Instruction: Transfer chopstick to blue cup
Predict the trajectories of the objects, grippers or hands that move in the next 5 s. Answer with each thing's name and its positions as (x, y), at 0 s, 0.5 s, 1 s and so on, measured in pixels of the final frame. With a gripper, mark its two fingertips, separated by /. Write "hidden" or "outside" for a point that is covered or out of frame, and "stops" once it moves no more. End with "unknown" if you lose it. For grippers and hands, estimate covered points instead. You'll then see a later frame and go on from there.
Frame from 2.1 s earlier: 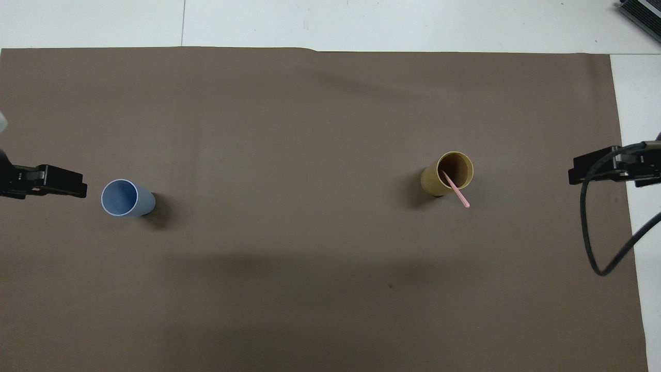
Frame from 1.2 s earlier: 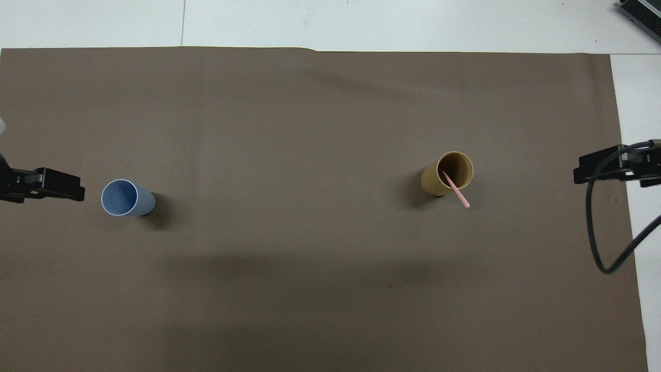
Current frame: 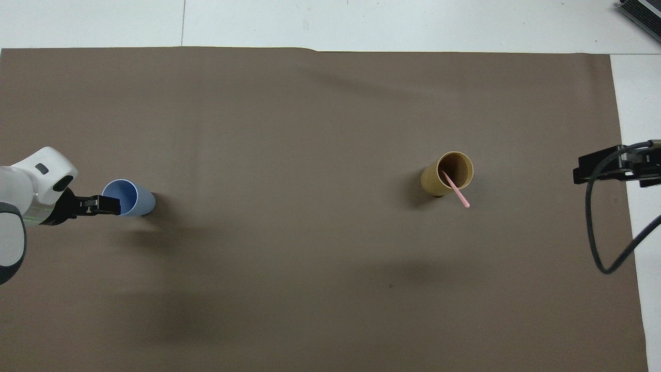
blue cup: (127, 198) (127, 198) (129, 199) (132, 202) (154, 192) (245, 191) (257, 192) (274, 195) stops
robot's left gripper: (115, 208)/(74, 212) (115, 203)/(75, 207) (114, 203)/(91, 205) (108, 204)/(106, 204) (138, 193)/(135, 194) (229, 193)/(227, 194) (241, 195)/(239, 195) (258, 198)/(256, 199) (268, 192)/(245, 197) (229, 181)/(186, 191) (92, 192)/(42, 198)
robot's right gripper: (641, 179)/(578, 176) (641, 179)/(578, 176) (641, 179)/(578, 176) (646, 179)/(584, 176) (645, 180)/(583, 176) (645, 179)/(583, 175) (613, 169)/(555, 167) (539, 171)/(487, 173) (499, 190)/(453, 192) (483, 201)/(448, 203) (476, 205)/(452, 206)

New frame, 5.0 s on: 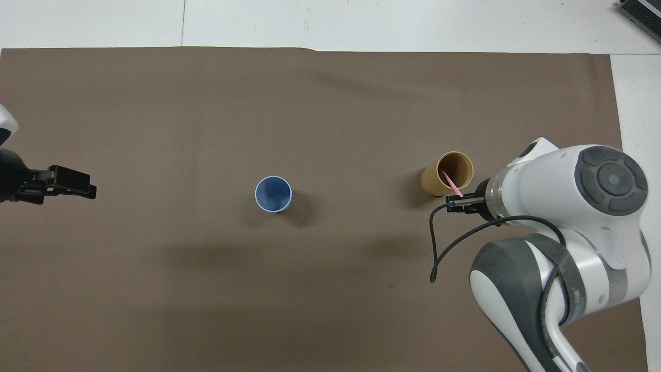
pink chopstick: (455, 189) (455, 188) (454, 188) (454, 178) (462, 167) (471, 169) (442, 189) (405, 195) hidden hidden hidden
tan cylindrical holder: (447, 174) (447, 174) (443, 174) (437, 169) (438, 161) stops
robot's left gripper: (92, 192)/(42, 198) (84, 192)/(33, 193) (82, 190)/(31, 187) (87, 188)/(36, 184) (94, 188)/(42, 183) (96, 187)/(43, 184) (93, 186)/(41, 184) stops
robot's right gripper: (476, 205)/(452, 206) (473, 201)/(454, 202) (466, 202)/(462, 202) (469, 196)/(465, 196) (488, 181)/(483, 181) (501, 190)/(496, 190) (468, 203)/(464, 201) (381, 220)/(377, 217) (289, 220)/(285, 217) (259, 223)/(255, 220) (250, 223)/(246, 221)

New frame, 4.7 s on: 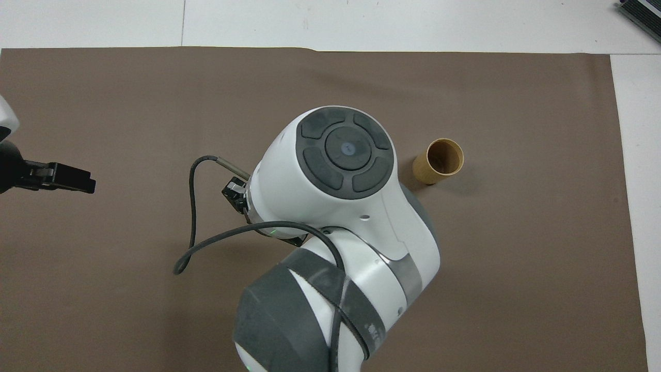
robot's right gripper: (258, 223)/(254, 220) (255, 224)/(251, 222) (258, 223)/(254, 220) (266, 220)/(263, 217) (272, 223)/(261, 216) (289, 228)/(249, 202) (302, 217)/(259, 194) (349, 191)/(301, 170) (483, 176)/(427, 165) (572, 169)/(511, 165) (605, 171)/(542, 170)

